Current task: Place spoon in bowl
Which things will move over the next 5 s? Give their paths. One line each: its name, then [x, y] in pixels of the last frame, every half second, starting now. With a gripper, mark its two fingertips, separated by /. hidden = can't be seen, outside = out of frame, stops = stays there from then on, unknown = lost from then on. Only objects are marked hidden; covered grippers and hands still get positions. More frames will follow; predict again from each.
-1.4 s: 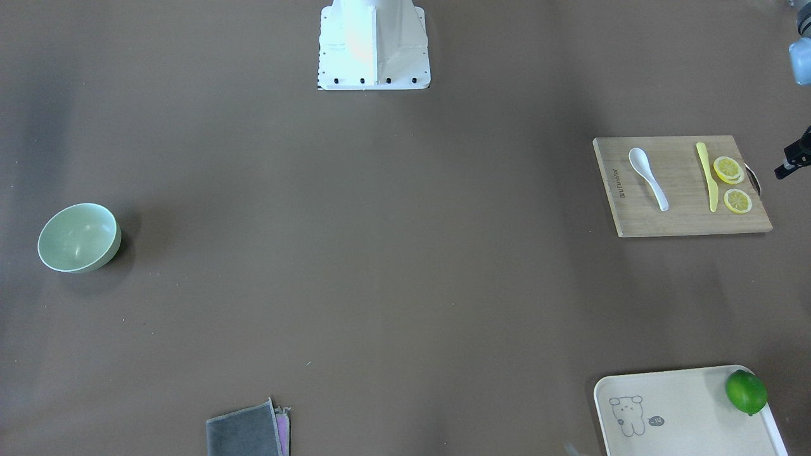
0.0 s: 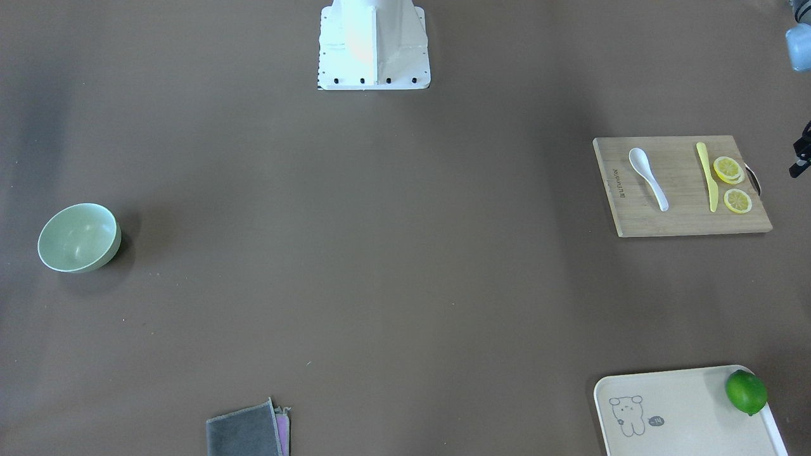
pale green bowl: [80, 238] [80, 238] [80, 238] [80, 238] [80, 238] [80, 238] [80, 238] [84, 235] [170, 217] [286, 194] [326, 186]
robot's left gripper: outside/[794, 176] outside/[793, 174] outside/[786, 172] outside/[786, 173] outside/[785, 174] outside/[785, 174] outside/[785, 175] outside/[785, 175] [810, 188]/[764, 181] [702, 196]/[664, 193] [668, 200]/[635, 200]
robot's right gripper: outside outside outside outside [9, 212]/outside [37, 237]/outside [61, 237]/[19, 253] [58, 244]/[48, 247] [108, 237]/[107, 237] [260, 203]/[259, 203] [325, 180]/[323, 180]

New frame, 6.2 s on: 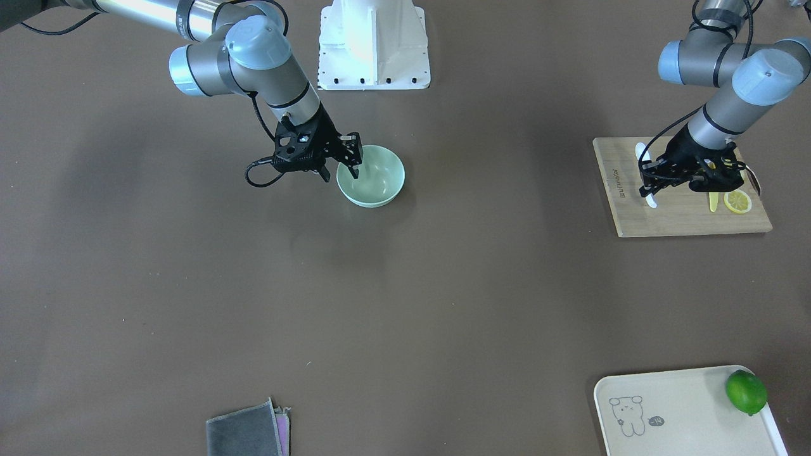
white spoon: [646, 174] [559, 181] [472, 188] [386, 196] [374, 194] [369, 192] stops
robot's left gripper: [646, 196]/[642, 196] [605, 196]/[601, 195] [478, 199]/[474, 198] [389, 195]/[385, 195] [417, 195]/[378, 195] [532, 209]/[490, 201] [729, 217]/[683, 202] outside outside outside outside
robot's right gripper: [355, 178]/[332, 181] [336, 180]/[295, 184] [232, 200]/[187, 206] [173, 207]/[126, 214] [157, 209]/[109, 215] [79, 225]/[27, 234] outside outside outside outside outside

